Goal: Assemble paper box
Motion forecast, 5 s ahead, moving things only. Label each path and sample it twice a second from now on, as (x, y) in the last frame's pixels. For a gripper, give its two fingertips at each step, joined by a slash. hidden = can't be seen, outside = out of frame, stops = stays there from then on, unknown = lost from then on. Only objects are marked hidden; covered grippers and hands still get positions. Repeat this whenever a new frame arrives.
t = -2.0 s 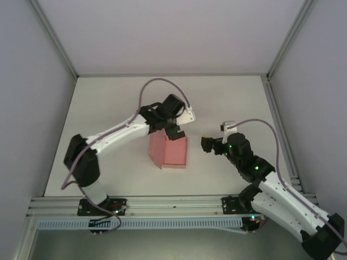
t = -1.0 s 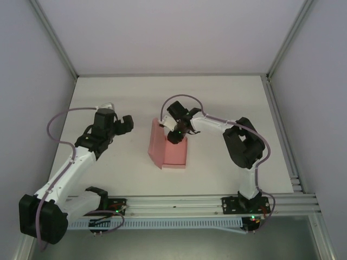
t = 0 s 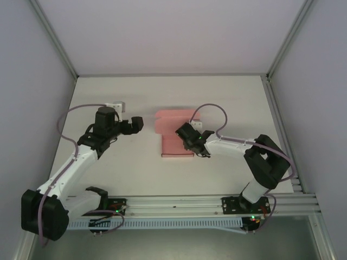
pink paper box: (177, 134) (177, 134) (178, 134) (179, 132) (176, 123) (176, 117) (173, 121) (173, 126) (173, 132) (173, 135) (173, 135)
robot's left gripper: (121, 119)/(139, 118) (145, 116)/(158, 123) (157, 120)/(162, 125) (163, 123)/(163, 123) (161, 109)/(161, 109) (163, 105)/(163, 105) (162, 112)/(162, 112) (161, 125)/(163, 125) (151, 124)/(169, 127) (146, 113)/(165, 114) (145, 116)/(162, 115)
robot's right gripper: (190, 140)/(195, 140) (187, 118)/(206, 113) (188, 119)/(200, 113) (196, 121)/(197, 121) (193, 114)/(194, 114) (192, 109)/(192, 109) (189, 114)/(189, 114) (189, 126)/(190, 126) (179, 131)/(192, 130) (182, 125)/(202, 124) (188, 119)/(207, 123)

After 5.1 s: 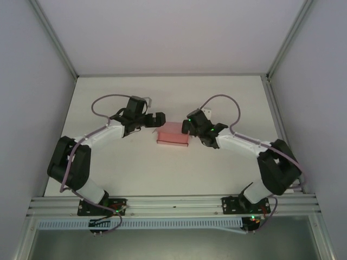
pink paper box: (173, 135) (173, 136) (171, 138) (168, 138) (168, 137) (173, 131) (179, 129) (181, 135) (183, 141) (178, 146) (176, 149)
robot's left gripper: (146, 118)/(163, 117) (151, 129)/(163, 129) (158, 130)/(160, 129) (155, 132)/(155, 132) (154, 132)/(156, 132) (148, 115)/(160, 117) (167, 126)/(178, 145) (169, 131)/(175, 144) (173, 136)/(177, 145) (171, 142)/(172, 150) (168, 145)/(169, 153)
robot's right gripper: (187, 125)/(206, 127) (186, 134)/(204, 136) (186, 132)/(204, 135) (185, 132)/(199, 140) (175, 132)/(180, 136) (181, 128)/(186, 132) (187, 125)/(191, 131) (187, 130)/(191, 136) (194, 120)/(202, 134) (202, 118)/(215, 117) (189, 141)/(198, 133)

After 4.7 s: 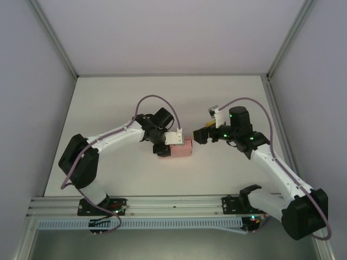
robot's left gripper: (169, 143)/(170, 152) (168, 145)/(168, 153) (168, 144)/(169, 153) (169, 142)/(170, 150) (171, 138)/(172, 148) (170, 127)/(176, 146) (151, 125)/(161, 133) (156, 131)/(161, 135) (160, 138)/(162, 140) (157, 142)/(161, 144) (158, 143)/(158, 143)
robot's right gripper: (192, 132)/(205, 125) (189, 143)/(196, 136) (192, 140)/(192, 140) (191, 139)/(191, 139) (193, 140)/(193, 140) (193, 139)/(193, 139) (191, 137)/(191, 137) (192, 139)/(192, 139) stops

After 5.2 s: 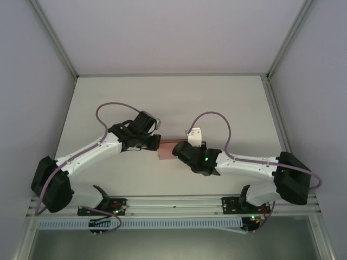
pink paper box: (174, 149) (175, 149) (176, 151) (177, 152) (177, 154) (177, 155) (176, 156) (175, 156) stops
robot's left gripper: (158, 143)/(158, 143) (159, 142)/(159, 142) (162, 147)/(162, 147) (163, 148)/(163, 148) (162, 149)/(165, 150) (154, 149)/(172, 158) (149, 145)/(164, 146) (158, 149)/(161, 150) (158, 149)/(160, 150) (157, 149)/(163, 151) (148, 128)/(164, 131)
robot's right gripper: (190, 142)/(190, 142) (191, 143)/(191, 143) (192, 145)/(194, 145) (188, 145)/(205, 145) (196, 147)/(208, 151) (193, 147)/(204, 151) (193, 147)/(203, 151) (192, 148)/(201, 151) (190, 149)/(196, 149) (193, 150)/(201, 149) (184, 141)/(202, 136)

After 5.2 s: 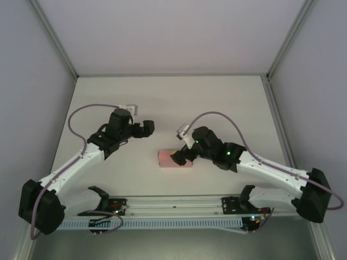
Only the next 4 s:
pink paper box: (176, 159) (176, 159) (176, 154) (180, 139) (181, 136) stops
robot's left gripper: (132, 122)/(150, 122) (118, 121)/(137, 119) (117, 122)/(137, 119) (116, 122)/(135, 119) (115, 122)/(134, 120) (112, 121)/(132, 118) (95, 125)/(115, 121) (91, 125)/(110, 121) (91, 122)/(111, 119)
robot's right gripper: (173, 152)/(186, 136) (174, 164)/(175, 145) (177, 159)/(177, 151) (180, 139)/(179, 131) (183, 140)/(183, 126) (181, 142)/(186, 122) (226, 115)/(248, 112) (230, 125)/(250, 126) (234, 118)/(253, 121)

